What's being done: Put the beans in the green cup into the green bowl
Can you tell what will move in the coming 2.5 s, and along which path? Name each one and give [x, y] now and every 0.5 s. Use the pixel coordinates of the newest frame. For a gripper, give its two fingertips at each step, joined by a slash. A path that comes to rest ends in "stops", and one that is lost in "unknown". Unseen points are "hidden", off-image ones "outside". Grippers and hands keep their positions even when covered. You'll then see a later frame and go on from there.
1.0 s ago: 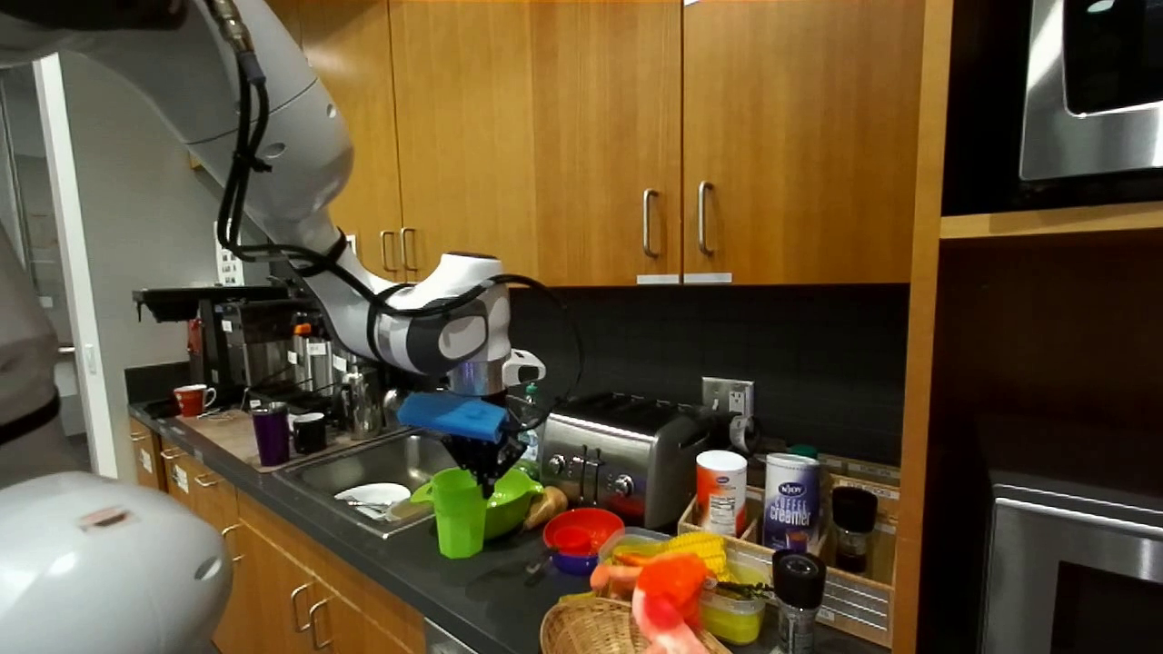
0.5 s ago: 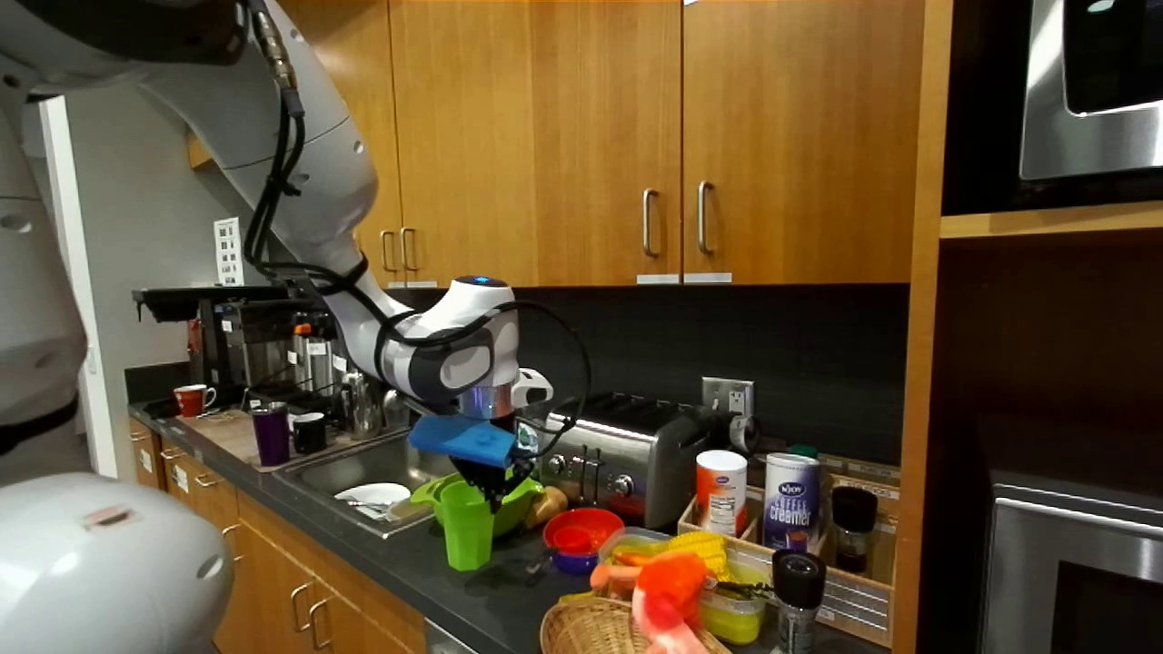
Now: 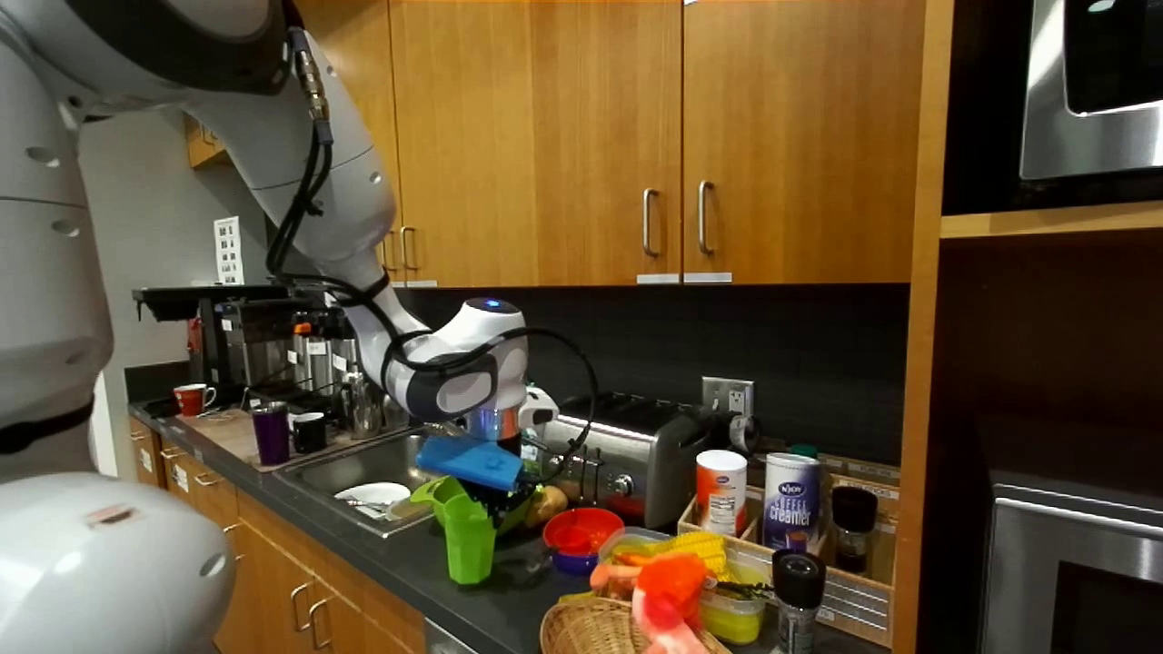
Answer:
gripper: [499, 524]/[496, 523] [501, 527]/[498, 526] [502, 529]/[497, 527] [512, 525]/[482, 518] [530, 499]/[481, 489] [520, 446]/[473, 433]

